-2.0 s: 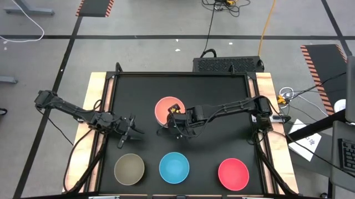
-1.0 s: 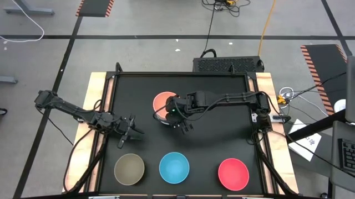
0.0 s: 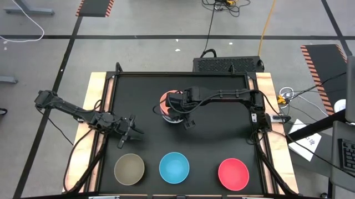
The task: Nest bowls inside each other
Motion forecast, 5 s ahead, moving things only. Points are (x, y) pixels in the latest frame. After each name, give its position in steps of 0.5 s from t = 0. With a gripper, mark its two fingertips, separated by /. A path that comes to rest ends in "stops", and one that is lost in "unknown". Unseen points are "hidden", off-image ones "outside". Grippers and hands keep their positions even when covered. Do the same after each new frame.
peach bowl: (174, 105) (175, 112) (171, 113) (172, 114) (172, 114) (171, 113) stops
pale blue bowl: (174, 108) (175, 114) (171, 117) stops
pale blue bowl: (174, 110) (175, 117) (171, 119) stops
right gripper: (175, 112)/(177, 118) (176, 119)/(178, 124) (172, 121)/(174, 126) (172, 120)/(174, 126) (172, 119)/(174, 125) (172, 118)/(174, 125) (171, 119)/(173, 125) stops

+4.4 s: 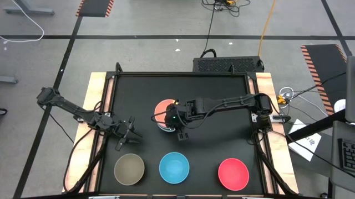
left gripper: (143, 137)/(139, 143) (143, 137)/(139, 143) (143, 137)/(139, 143) (143, 137)/(139, 143) (143, 135)/(139, 142) (143, 134)/(140, 141) (141, 130)/(138, 138) (136, 125)/(134, 133) (133, 128)/(129, 137) (130, 146)/(122, 152) (129, 158)/(119, 162)
right gripper: (169, 122)/(171, 127) (170, 121)/(171, 127) (170, 120)/(171, 128) (175, 109)/(176, 117) (192, 109)/(193, 119) (211, 117)/(211, 127) (215, 119)/(216, 130) (217, 117)/(218, 127) stops

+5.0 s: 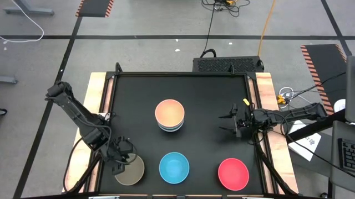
taupe bowl: (129, 169) (129, 169) (129, 168) (129, 166) (129, 166) (129, 166) (129, 167) (133, 163) (153, 132) (166, 114) (171, 108)
left gripper: (129, 158)/(119, 162) (128, 157)/(120, 162) (128, 155)/(120, 160) (128, 152)/(121, 158) (128, 149)/(121, 156) (127, 149)/(122, 156) (126, 152)/(124, 156) (130, 148)/(129, 150) (152, 115)/(151, 117) (165, 98)/(164, 101) (169, 95)/(168, 98)

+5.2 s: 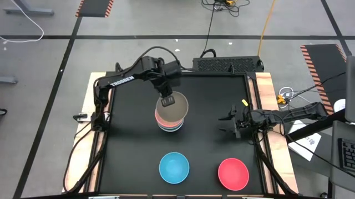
peach bowl: (170, 113) (170, 113) (167, 115) (172, 117) (173, 119) stops
pale blue bowl: (170, 116) (170, 116) (167, 117) (172, 120) (173, 122) stops
pale blue bowl: (170, 118) (170, 118) (168, 119) (172, 122) (173, 124) stops
taupe bowl: (172, 107) (169, 111) (166, 113) (171, 115) (172, 117) stops
left gripper: (169, 94)/(169, 97) (167, 98)/(167, 101) (165, 101)/(165, 104) (169, 103)/(169, 106) (171, 105)/(171, 107) (171, 104)/(171, 109) (170, 103)/(170, 110) (162, 102)/(162, 110) (157, 108)/(157, 117) (152, 114)/(152, 124) (149, 119)/(149, 129)
right gripper: (218, 119)/(219, 129) (217, 120)/(219, 129) (217, 120)/(219, 129) (217, 120)/(219, 129) (217, 120)/(219, 130) (217, 121)/(219, 130) (217, 121)/(219, 131) (218, 123)/(220, 133) (223, 130)/(225, 139) (227, 137)/(230, 145) (233, 149)/(237, 158)

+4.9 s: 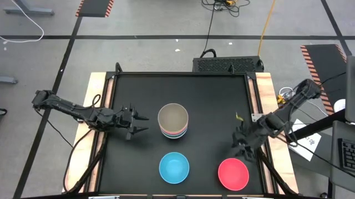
red bowl: (234, 174) (234, 174) (233, 174) (233, 171) (230, 169) (219, 153) (206, 128) (194, 122) (182, 116) (178, 116) (176, 121)
left gripper: (149, 119)/(149, 128) (149, 121)/(148, 130) (149, 121)/(148, 130) (149, 122)/(147, 131) (149, 124)/(146, 133) (148, 125)/(146, 135) (147, 124)/(145, 134) (147, 126)/(144, 135) (146, 128)/(143, 137) stops
right gripper: (232, 146)/(237, 155) (235, 158)/(239, 166) (235, 159)/(239, 166) (235, 158)/(238, 163) (233, 156)/(235, 159) (218, 138)/(219, 140) (206, 113)/(207, 116) (196, 108)/(196, 111) (186, 103)/(186, 106) (182, 105)/(182, 107) (180, 109)/(180, 112)

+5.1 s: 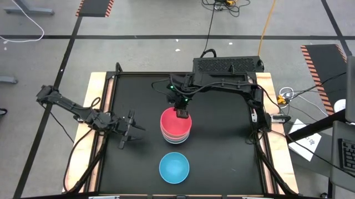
right gripper: (179, 110)/(179, 113) (179, 111)/(179, 114) (179, 112)/(179, 115) (179, 112)/(179, 115) (178, 113)/(178, 116) (175, 112)/(177, 117) (173, 113)/(176, 119) (173, 118)/(175, 126) (172, 125)/(175, 134) (173, 130)/(177, 139) (174, 131)/(177, 140)

